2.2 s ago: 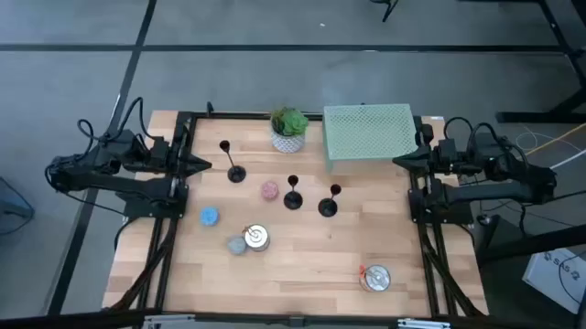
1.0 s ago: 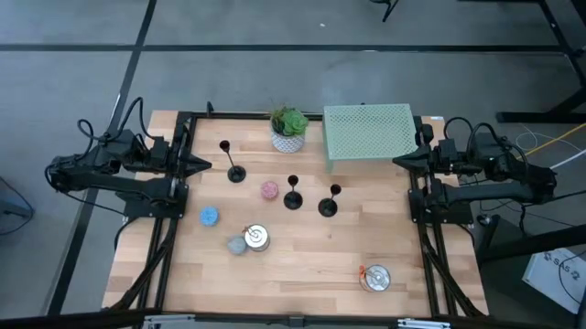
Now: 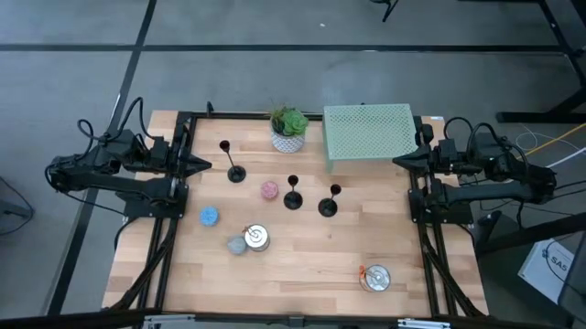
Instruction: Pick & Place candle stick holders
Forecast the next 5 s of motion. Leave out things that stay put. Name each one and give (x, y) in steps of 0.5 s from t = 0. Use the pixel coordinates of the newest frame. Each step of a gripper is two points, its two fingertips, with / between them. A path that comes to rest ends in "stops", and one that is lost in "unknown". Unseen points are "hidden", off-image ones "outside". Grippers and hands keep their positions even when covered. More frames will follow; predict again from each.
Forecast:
robot's right gripper: (392, 161)/(392, 160) (392, 161)/(392, 160) (392, 161)/(392, 160) (397, 155)/(397, 154) (396, 156)/(396, 156) (363, 189)/(363, 188) (344, 194)/(343, 193) (349, 204)/(349, 203) (369, 214)/(369, 213) (358, 214)/(358, 213) (345, 207)/(345, 207)

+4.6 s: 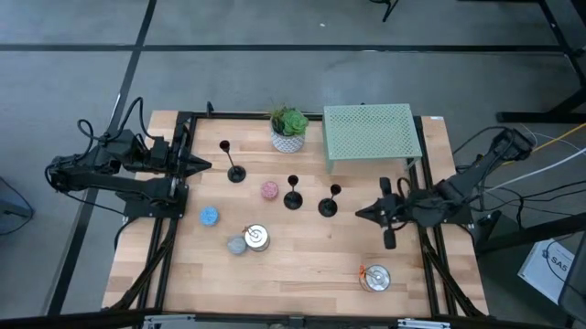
black candlestick holder: (331, 201) (331, 201) (331, 201) (331, 201) (331, 201) (330, 201) (330, 201) (338, 193) (349, 179) (375, 146) (409, 120)
robot's right gripper: (355, 214)/(355, 213) (344, 207)/(344, 207) (343, 213)/(344, 203) (343, 199)/(347, 187) (332, 202)/(334, 189) (330, 199)/(332, 192) (331, 196)/(331, 194) (334, 194)/(334, 192) (356, 170)/(357, 168) (386, 136)/(387, 134) (421, 109)/(423, 107)

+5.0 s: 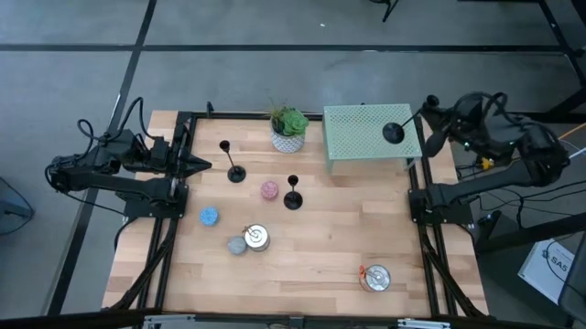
black candlestick holder: (409, 120) (424, 108) (434, 98) (434, 92) (421, 90) (407, 92) (402, 96) (402, 99) stops
robot's right gripper: (421, 109)/(423, 107) (432, 97)/(434, 96) (447, 88)/(449, 87) (442, 80)/(444, 79) (433, 78)/(435, 78) (406, 76)/(408, 76) (410, 82)/(412, 81) (407, 85)/(409, 85) stops

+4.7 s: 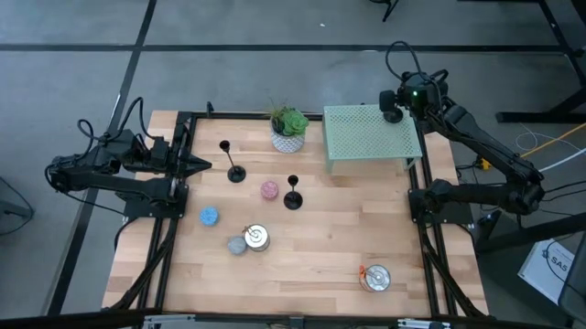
robot's right gripper: (403, 85)/(405, 84) (405, 87)/(407, 87) (402, 88)/(410, 87) (403, 90)/(415, 88) (404, 91)/(416, 90) (404, 98)/(416, 96) (393, 114)/(404, 111) (373, 156)/(379, 148) (371, 187)/(371, 182) (364, 218)/(362, 215) (367, 224)/(365, 221)

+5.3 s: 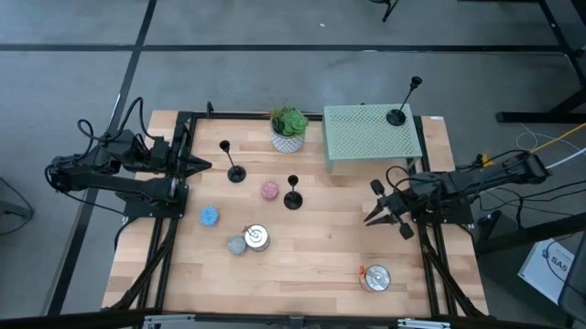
robot's right gripper: (366, 225)/(364, 222) (364, 226)/(362, 223) (364, 226)/(362, 223) (364, 226)/(362, 223) (356, 206)/(356, 202) (355, 197)/(354, 193) (355, 188)/(355, 184) (355, 188)/(355, 184) (361, 177)/(362, 174) (363, 185)/(363, 182) (363, 192)/(363, 189)

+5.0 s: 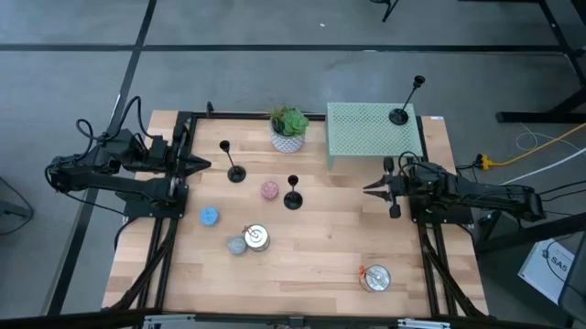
robot's left gripper: (212, 164)/(211, 165) (212, 164)/(211, 165) (210, 161)/(210, 162) (247, 172)/(246, 178) (271, 182)/(268, 196) (283, 185)/(282, 201) (294, 184)/(295, 198) (294, 182)/(296, 191) (297, 186)/(297, 186) (297, 184)/(297, 185) (297, 182)/(299, 191)

